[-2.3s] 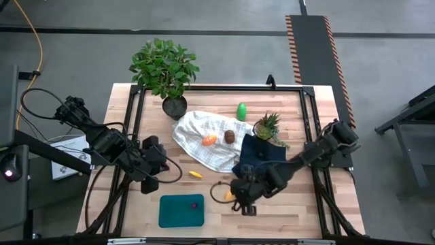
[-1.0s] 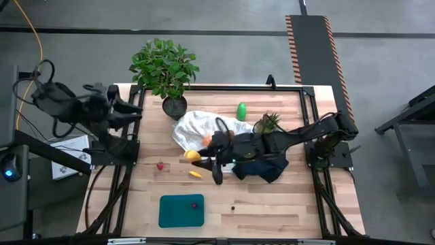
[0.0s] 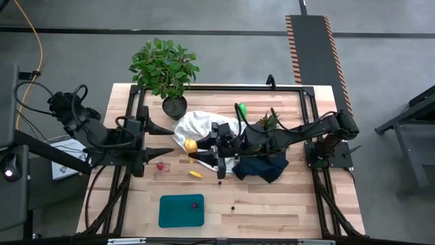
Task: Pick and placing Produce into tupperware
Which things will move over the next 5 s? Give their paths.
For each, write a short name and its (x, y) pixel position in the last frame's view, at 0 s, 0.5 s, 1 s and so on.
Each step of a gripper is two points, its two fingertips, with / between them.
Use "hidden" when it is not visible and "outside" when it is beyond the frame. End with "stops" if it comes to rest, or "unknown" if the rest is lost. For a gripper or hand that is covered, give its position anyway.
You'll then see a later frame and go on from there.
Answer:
yellow banana: (191, 149) (191, 150) (191, 151) (191, 151) (191, 152) (191, 153) (191, 154) (191, 155) (191, 157) (190, 160) (185, 166)
robot's left gripper: (175, 134)/(175, 149) (184, 135)/(184, 150) (188, 137)/(186, 156) (195, 142)/(193, 160) (197, 144)/(195, 161) (199, 146)/(197, 160) (198, 148)/(197, 157) (198, 148)/(197, 157) (198, 148)/(197, 158) (198, 148)/(197, 158) (192, 163)/(190, 172)
robot's right gripper: (189, 154)/(188, 147) (189, 156)/(188, 149) (189, 156)/(188, 149) (189, 156)/(188, 149) (189, 157)/(188, 149) (189, 158)/(188, 150) (189, 158)/(188, 151) (189, 159)/(188, 150) (189, 162)/(188, 150) (193, 172)/(190, 161) (205, 187)/(205, 176)

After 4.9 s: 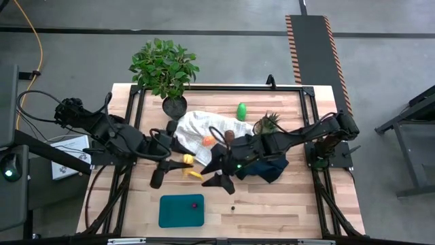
yellow banana: (188, 164) (173, 174) (175, 201) (180, 206) (182, 209) hidden hidden (186, 215) stops
robot's left gripper: (195, 158)/(193, 167) (183, 172)/(180, 179) (182, 198)/(179, 206) (183, 203)/(183, 210) (184, 204)/(183, 211) (185, 206)/(185, 212) (185, 206)/(185, 213) (183, 207)/(183, 216) (183, 202)/(182, 207) (172, 176)/(172, 180) (158, 136)/(158, 138)
robot's right gripper: (202, 185)/(201, 175) (217, 188)/(218, 178) (235, 193)/(236, 182) (243, 195)/(244, 183) (243, 193)/(245, 181) (245, 196)/(247, 184) (245, 196)/(247, 184) (244, 196)/(247, 184) (240, 191)/(243, 180) (238, 170)/(243, 159) (235, 137)/(243, 130)

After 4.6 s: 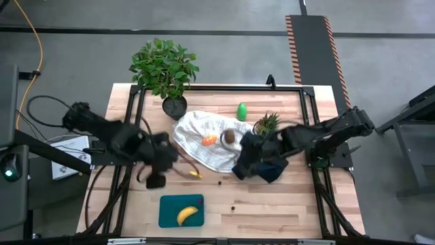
robot's left gripper: (171, 165)/(171, 168) (155, 132)/(155, 133) (162, 131)/(162, 132) (170, 148)/(170, 149) (174, 150)/(174, 152) stops
robot's right gripper: (238, 159)/(243, 149) (234, 128)/(243, 122) (237, 111)/(246, 109) (240, 110)/(250, 109) (241, 107)/(250, 106) (238, 110)/(247, 109) (239, 108)/(247, 107) (238, 109)/(246, 108) (237, 109)/(247, 108) (237, 113)/(247, 112) (239, 114)/(246, 114)

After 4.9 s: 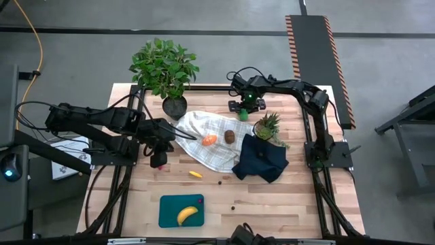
green toy papaya: (243, 112) (243, 112) (242, 103) (238, 98) (232, 96) (227, 107) (225, 125) (222, 142) (221, 139) stops
robot's left gripper: (173, 150)/(173, 151) (173, 149)/(173, 150) (173, 149)/(173, 150) (173, 150)/(173, 151) (173, 150)/(173, 151) (180, 150)/(180, 151) (195, 152)/(195, 153) (205, 156)/(204, 159) (215, 144)/(211, 157) (216, 136)/(213, 152) (216, 135)/(213, 151)
robot's right gripper: (238, 115)/(247, 114) (239, 114)/(245, 113) (237, 106)/(244, 106) (233, 98)/(240, 99) (226, 97)/(232, 97) (223, 113)/(228, 111) (227, 154)/(228, 147) (219, 153)/(218, 144) (217, 147)/(217, 139) stops

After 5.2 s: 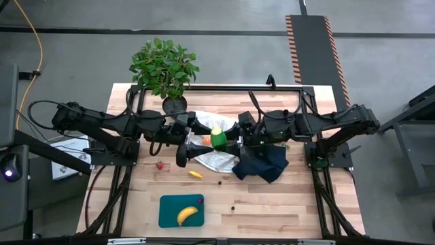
green toy papaya: (218, 139) (217, 143) (215, 142) (215, 142) (214, 144) (214, 144) (214, 144) (214, 144) (214, 145) (214, 146) (202, 163)
robot's left gripper: (216, 133)/(214, 149) (216, 132)/(214, 148) (216, 132)/(212, 149) (218, 134)/(215, 150) (220, 134)/(217, 150) (220, 135)/(218, 150) (220, 138)/(218, 147) (220, 138)/(218, 146) (220, 138)/(218, 147) (220, 139)/(218, 148) (212, 157)/(208, 166)
robot's right gripper: (215, 147)/(216, 139) (213, 150)/(214, 142) (212, 150)/(213, 142) (212, 150)/(213, 142) (211, 152)/(212, 144) (211, 153)/(212, 144) (211, 153)/(212, 144) (211, 153)/(212, 144) (212, 155)/(213, 144) (220, 163)/(221, 152) (243, 174)/(244, 163)

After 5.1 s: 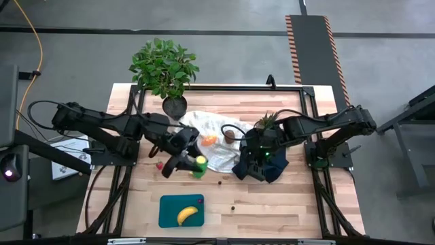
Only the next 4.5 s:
green toy papaya: (199, 167) (182, 186) (173, 201) (176, 207) (177, 207) (177, 207) hidden hidden (175, 207) (175, 207)
robot's left gripper: (207, 163)/(202, 171) (187, 185)/(183, 193) (179, 197)/(177, 206) (182, 205)/(181, 214) (182, 205)/(183, 214) (181, 203)/(182, 213) (179, 204)/(180, 216) (182, 202)/(183, 210) (183, 201)/(183, 203) (198, 180)/(198, 180)
robot's right gripper: (243, 173)/(244, 163) (242, 171)/(243, 161) (242, 171)/(243, 160) (241, 170)/(243, 160) (241, 171)/(243, 160) (242, 172)/(243, 161) (242, 172)/(243, 161) (234, 167)/(236, 156) (231, 161)/(233, 150) (229, 156)/(232, 145)

